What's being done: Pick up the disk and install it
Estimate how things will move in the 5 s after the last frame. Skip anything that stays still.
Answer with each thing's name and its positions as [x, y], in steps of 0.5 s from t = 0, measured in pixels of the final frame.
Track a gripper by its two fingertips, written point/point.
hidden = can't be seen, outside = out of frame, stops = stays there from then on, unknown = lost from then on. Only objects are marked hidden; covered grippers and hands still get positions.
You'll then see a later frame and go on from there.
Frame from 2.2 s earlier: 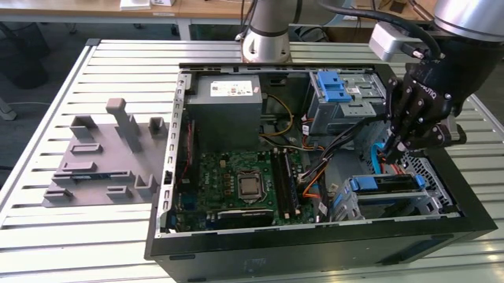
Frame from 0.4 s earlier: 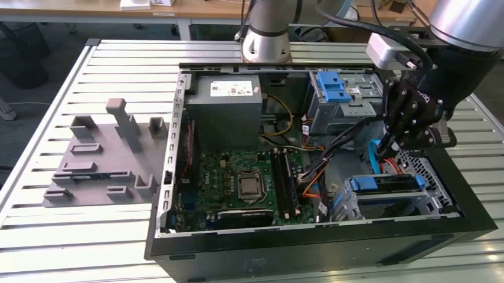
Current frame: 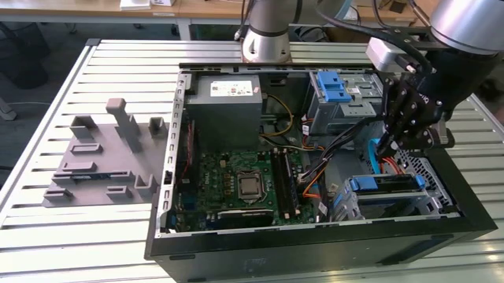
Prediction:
gripper: [385, 147]/[387, 151] [384, 146]/[386, 150] [387, 152]/[389, 156] [387, 153]/[389, 156] [388, 156]/[390, 160] [391, 162]/[392, 166] [391, 166]/[393, 170] [392, 167]/[394, 171] stops

